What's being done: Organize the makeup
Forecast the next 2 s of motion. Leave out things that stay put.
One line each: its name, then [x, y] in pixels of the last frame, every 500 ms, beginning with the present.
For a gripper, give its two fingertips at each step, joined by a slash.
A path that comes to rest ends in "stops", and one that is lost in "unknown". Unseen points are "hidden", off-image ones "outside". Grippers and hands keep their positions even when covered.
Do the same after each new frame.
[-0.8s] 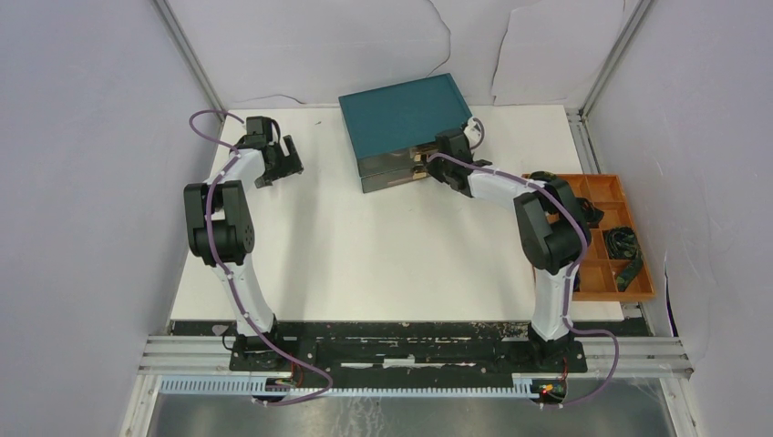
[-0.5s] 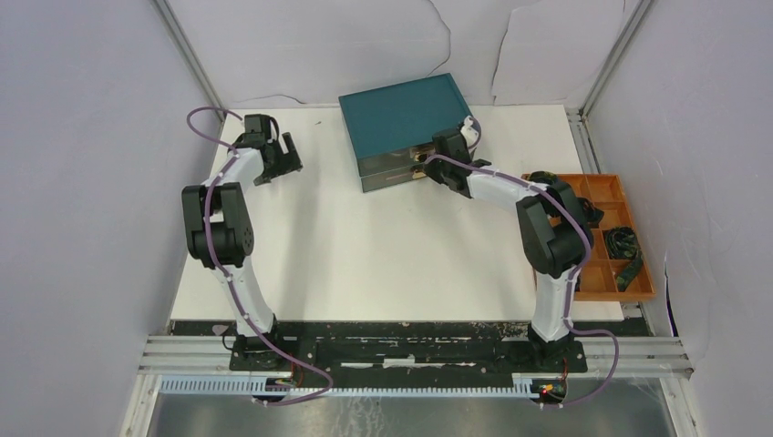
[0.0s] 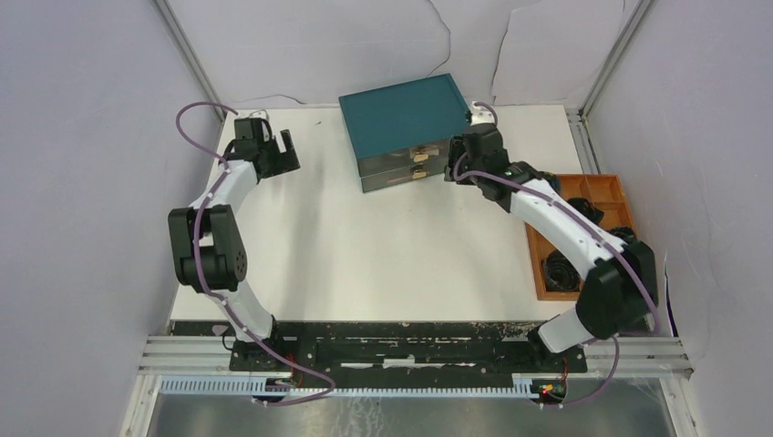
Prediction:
robot's left gripper: [268, 172]/[297, 164] [280, 206]/[309, 203] [279, 206]/[309, 205] [282, 208]/[312, 210] [275, 205]/[306, 205]
robot's right gripper: [447, 169]/[463, 170] [495, 201]/[530, 197] [509, 206]/[543, 207] [508, 200]/[541, 201] [512, 204]/[545, 208]

